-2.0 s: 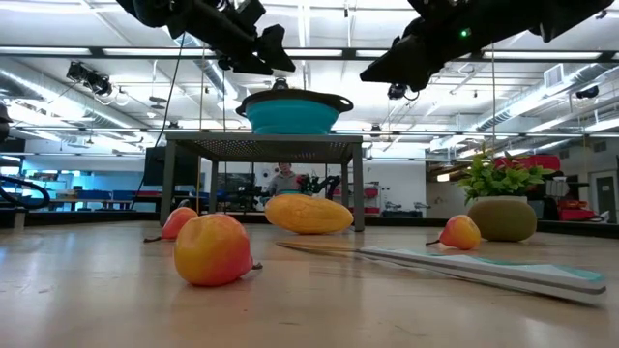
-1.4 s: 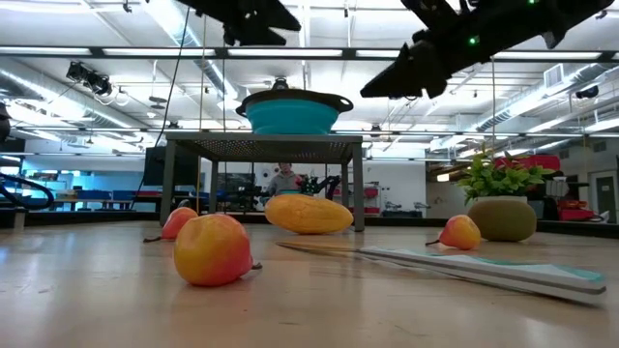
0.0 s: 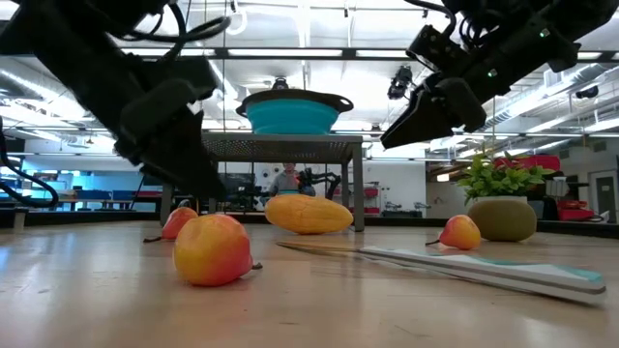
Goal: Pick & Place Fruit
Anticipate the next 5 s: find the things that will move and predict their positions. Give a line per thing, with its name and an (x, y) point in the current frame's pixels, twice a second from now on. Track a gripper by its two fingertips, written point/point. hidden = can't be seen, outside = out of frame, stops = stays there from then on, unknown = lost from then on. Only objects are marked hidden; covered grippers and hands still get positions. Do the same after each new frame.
red pear: (180, 224) (178, 224) (176, 224) (175, 224) (174, 224) (162, 222) (162, 223) (161, 224) (180, 194) (228, 118) (266, 60)
robot's left gripper: (207, 197)/(224, 196) (174, 214)/(187, 221) (178, 209)/(194, 216) (177, 213)/(188, 218) (177, 213)/(190, 217) (177, 228)/(191, 237) (172, 235)/(180, 243) (161, 243)/(166, 251) (156, 241)/(158, 246) (212, 165)/(216, 167) (280, 26)/(290, 25)

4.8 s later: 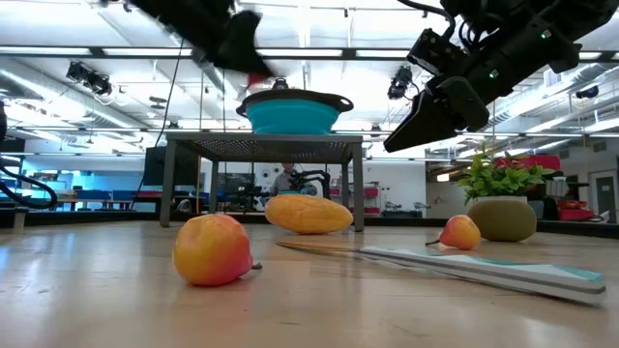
red pear: (256, 72) (280, 41) hidden hidden hidden hidden hidden hidden hidden hidden hidden
robot's left gripper: (267, 75)/(275, 75) (291, 41)/(299, 40) (284, 69)/(295, 67) (288, 64)/(304, 61) (287, 65)/(297, 60) (250, 88)/(252, 77) (249, 106)/(258, 96) (227, 125)/(240, 119) (218, 109)/(223, 95) (211, 113)/(214, 98) (210, 118)/(213, 102)
robot's right gripper: (387, 149)/(385, 146) (387, 149)/(385, 146) (387, 150)/(386, 147) (389, 152)/(388, 149) (390, 153)/(388, 150) (383, 144)/(382, 142) (381, 142)/(379, 138) (367, 130)/(368, 129) (336, 153)/(339, 148) (310, 175)/(316, 168) (312, 196)/(318, 187)

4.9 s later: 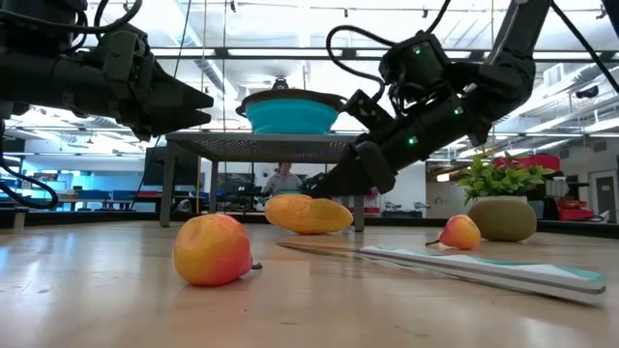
oblong yellow papaya: (309, 214) (309, 214) (308, 214) (307, 215) (306, 215) (303, 211) (305, 147) (309, 69) (313, 8) (319, 18) (296, 53)
robot's right gripper: (312, 195)/(318, 186) (311, 205)/(316, 198) (311, 212)/(316, 204) (316, 220)/(320, 213) (319, 223)/(321, 217) (318, 222)/(320, 217) (310, 178)/(311, 177) (315, 47)/(323, 51) (311, 16)/(325, 19) (315, 25)/(327, 32) (295, 58)/(308, 62)

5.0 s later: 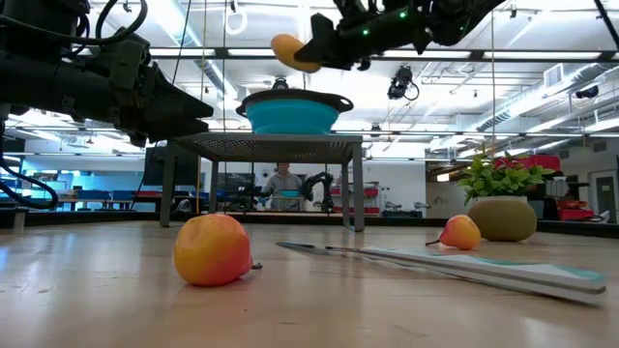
oblong yellow papaya: (296, 53) (296, 66) hidden hidden hidden hidden hidden hidden hidden hidden hidden
robot's left gripper: (208, 126)/(213, 112) (208, 127)/(213, 112) (208, 127)/(213, 112) (207, 128)/(212, 113) (207, 129)/(212, 114) (207, 129)/(213, 114) (215, 111)/(220, 96) (232, 101)/(236, 89) (235, 105)/(240, 94) stops
robot's right gripper: (295, 58)/(308, 62) (295, 72)/(309, 74) (296, 74)/(312, 76) (301, 70)/(313, 75) (378, 128)/(369, 136) (429, 165)/(401, 170) (452, 198)/(423, 198) (458, 224)/(432, 218) (465, 244)/(444, 236) (464, 246)/(447, 239) (450, 236)/(435, 231)

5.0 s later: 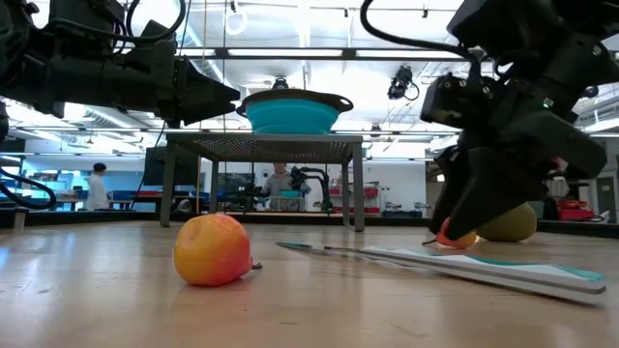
red and yellow pear: (457, 232) (461, 232) (463, 230) (429, 190) (360, 104) (314, 47) (314, 51) hidden hidden hidden hidden
robot's left gripper: (235, 107)/(240, 96) (235, 108)/(240, 97) (235, 108)/(240, 97) (235, 108)/(240, 97) (235, 108)/(240, 98) (235, 110)/(239, 99) (234, 111)/(239, 101) (234, 113)/(239, 102) (234, 116)/(239, 106) (233, 122)/(238, 111) (233, 122)/(238, 110)
robot's right gripper: (450, 236)/(435, 231) (466, 247)/(448, 240) (463, 246)/(450, 241) (442, 218)/(429, 216) (335, 92)/(340, 89) (296, 43)/(305, 44) (301, 56)/(309, 59) (297, 70)/(307, 74) (293, 56)/(304, 62) (342, 102)/(339, 105) (449, 170)/(436, 171)

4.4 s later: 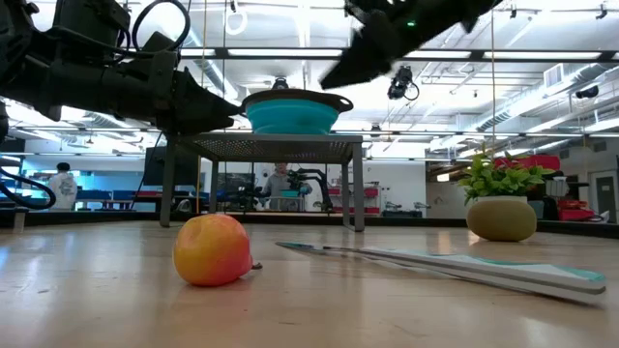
brown kiwi: (502, 220) (502, 220) (502, 220) (498, 219) (505, 219) (515, 219) (516, 219) (510, 211) (437, 160) (347, 48) (321, 32)
robot's right gripper: (322, 85)/(323, 89) (427, 156)/(416, 158) (498, 195)/(482, 192) (496, 207)/(485, 199) (506, 218)/(493, 209) (522, 240)/(506, 226) (523, 240)/(509, 229) (512, 231)/(502, 224) (450, 184)/(441, 186) (312, 39)/(325, 44) (303, 16)/(317, 26)

